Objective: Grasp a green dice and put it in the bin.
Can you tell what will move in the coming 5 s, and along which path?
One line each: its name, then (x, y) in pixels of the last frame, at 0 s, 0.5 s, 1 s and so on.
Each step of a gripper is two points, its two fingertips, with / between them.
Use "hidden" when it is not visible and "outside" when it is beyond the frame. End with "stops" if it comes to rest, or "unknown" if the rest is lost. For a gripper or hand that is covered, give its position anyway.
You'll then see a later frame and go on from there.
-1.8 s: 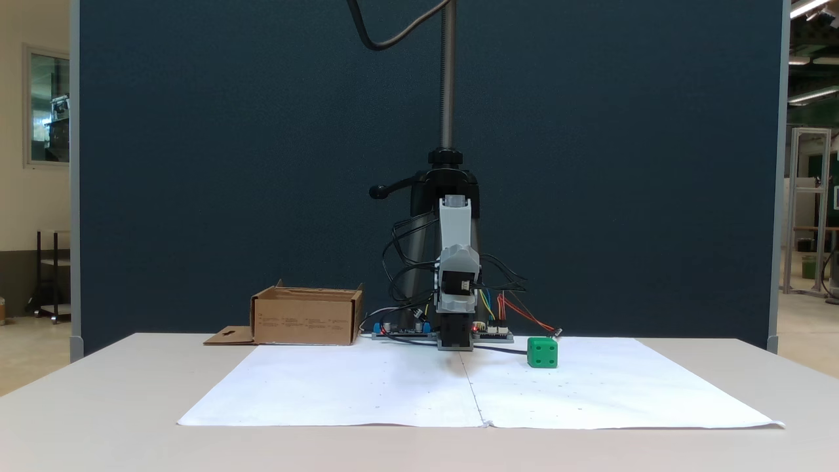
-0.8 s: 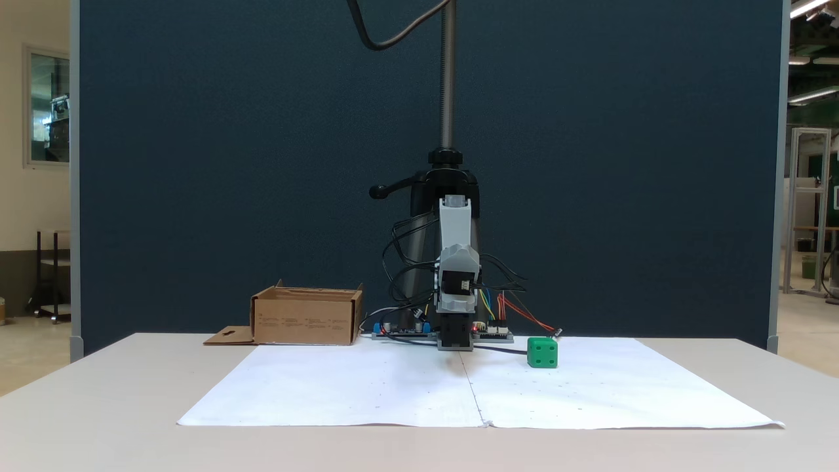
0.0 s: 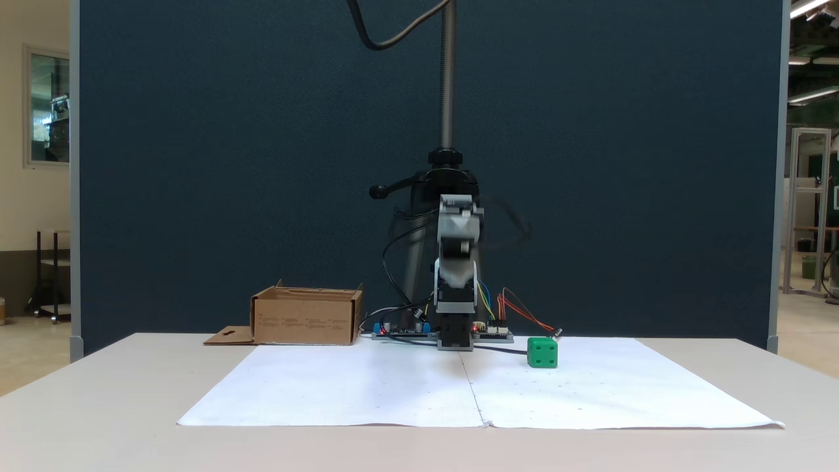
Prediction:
gray robot gripper: (459, 232)/(456, 285) (471, 241)/(471, 279) (484, 251)/(486, 274) (501, 264)/(504, 274) (529, 286)/(532, 291) (537, 295)/(539, 298) (541, 301)/(547, 299) (540, 305)/(548, 302) (536, 312)/(542, 309) (532, 318)/(537, 316) (531, 324)/(537, 321)

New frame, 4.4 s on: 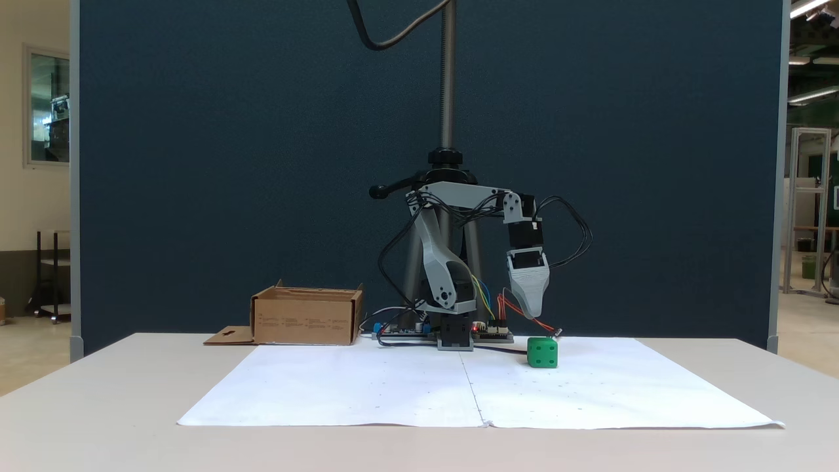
green dice: (543, 353) (543, 353) (543, 353) (543, 353) (543, 353) (543, 353) (541, 351) (541, 351) (541, 351) (508, 318) (453, 263)
gray robot gripper: (532, 317)/(537, 315) (532, 323)/(537, 320) (532, 329)/(537, 325) (536, 334)/(540, 332) (539, 349)/(544, 345) (535, 362)/(543, 357) (534, 366)/(544, 358) (535, 366)/(544, 358) (539, 366)/(543, 358) (501, 332)/(514, 328) (436, 276)/(466, 279)

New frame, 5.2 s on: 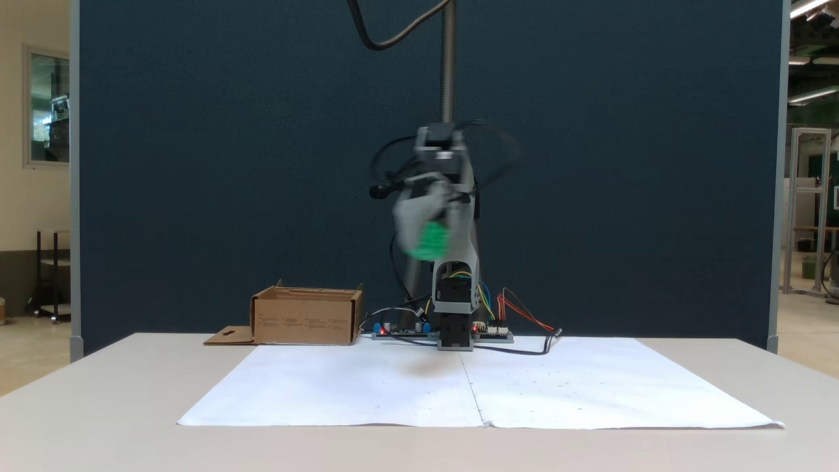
green dice: (431, 241) (390, 250) (350, 258) (325, 264) hidden hidden hidden hidden hidden hidden hidden
gray robot gripper: (410, 253)/(447, 260) (372, 260)/(405, 266) (333, 266)/(363, 273) (297, 273)/(332, 281) (288, 246)/(327, 269) (359, 184)/(381, 232) (441, 234)/(442, 276) (464, 270)/(459, 314) (465, 270)/(460, 321) stops

